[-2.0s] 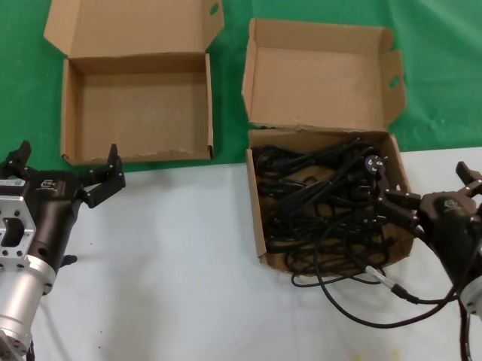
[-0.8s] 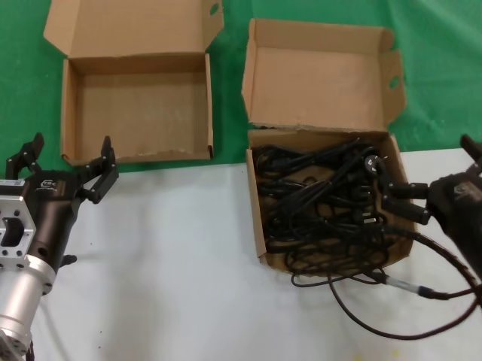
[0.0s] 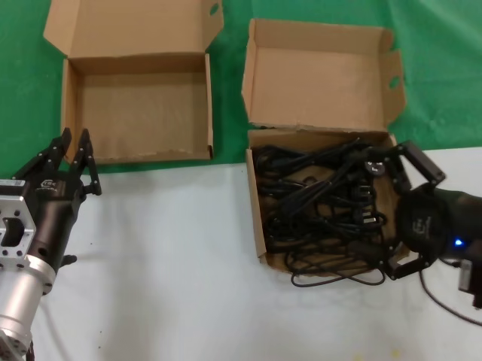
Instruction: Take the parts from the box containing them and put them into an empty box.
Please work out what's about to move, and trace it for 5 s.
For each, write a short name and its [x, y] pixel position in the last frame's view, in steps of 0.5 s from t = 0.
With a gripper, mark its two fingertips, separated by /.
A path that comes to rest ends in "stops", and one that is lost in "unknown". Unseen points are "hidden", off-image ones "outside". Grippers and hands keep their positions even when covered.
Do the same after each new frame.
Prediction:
bundled black power cord: [331, 181] [331, 181] [331, 181] [330, 182] [329, 183] [315, 170] [251, 114] [187, 59] [177, 82] [178, 86] [178, 86]
robot's right gripper: [352, 248]/[353, 161] [351, 245]/[332, 169] [342, 226]/[323, 160] [334, 214]/[319, 163] [328, 202]/[321, 178] [328, 183]/[325, 172] [275, 116]/[273, 103] [191, 64]/[189, 51] [168, 64]/[164, 41] [231, 15]/outside [277, 53]/outside

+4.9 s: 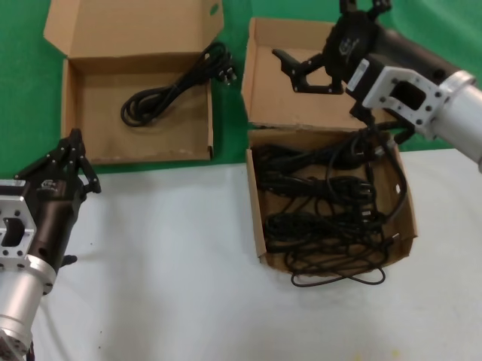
robot's left gripper: [74, 131]/[79, 131] [68, 132]/[82, 133] [57, 135]/[89, 136] [36, 142]/[102, 144] [26, 147]/[106, 150] [21, 151]/[106, 153] stops
robot's right gripper: [275, 47]/outside [282, 71]/outside [295, 90]/[361, 17] [315, 110]/[388, 55] [339, 133]/[417, 98] [366, 163]/[445, 145] [373, 171]/[451, 158] stops

